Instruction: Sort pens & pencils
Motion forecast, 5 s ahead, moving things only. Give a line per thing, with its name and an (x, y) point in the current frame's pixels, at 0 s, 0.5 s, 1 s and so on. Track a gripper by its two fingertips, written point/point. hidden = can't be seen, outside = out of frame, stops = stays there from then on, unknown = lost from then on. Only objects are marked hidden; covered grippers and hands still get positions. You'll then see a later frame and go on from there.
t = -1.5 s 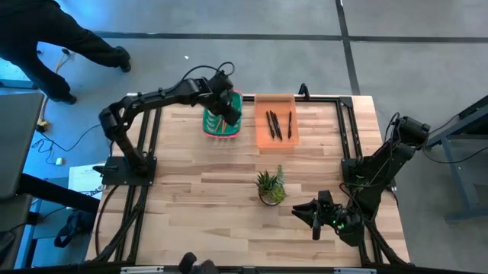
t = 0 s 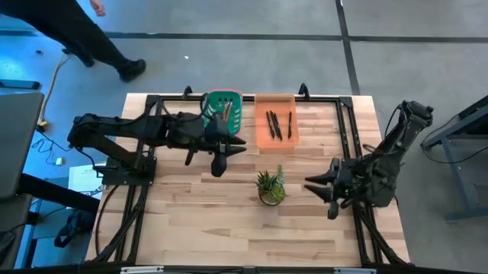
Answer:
robot's left gripper: (246, 143)/(246, 148) (236, 148)/(236, 154) (226, 159)/(225, 166) (222, 169)/(221, 177) (194, 159)/(194, 167) (175, 155)/(174, 162) (175, 149)/(173, 155) (186, 139)/(184, 144) (192, 142)/(190, 147) (195, 146)/(193, 150) (195, 145)/(194, 149)
robot's right gripper: (303, 186)/(304, 180) (314, 163)/(315, 158) (320, 160)/(319, 154) (313, 153)/(311, 147) (310, 144)/(309, 138) (310, 142)/(309, 136) (295, 135)/(294, 129) (292, 128)/(291, 122) (296, 135)/(296, 130) (302, 137)/(301, 132) (298, 145)/(297, 140)

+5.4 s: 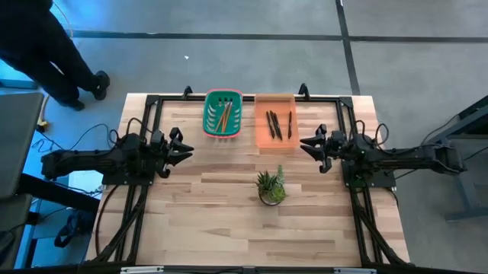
robot's right gripper: (300, 146)/(299, 141) (303, 144)/(303, 139) (307, 146)/(307, 140) (314, 137)/(315, 132) (315, 135)/(316, 130) (309, 145)/(310, 140) (306, 154)/(306, 149) stops

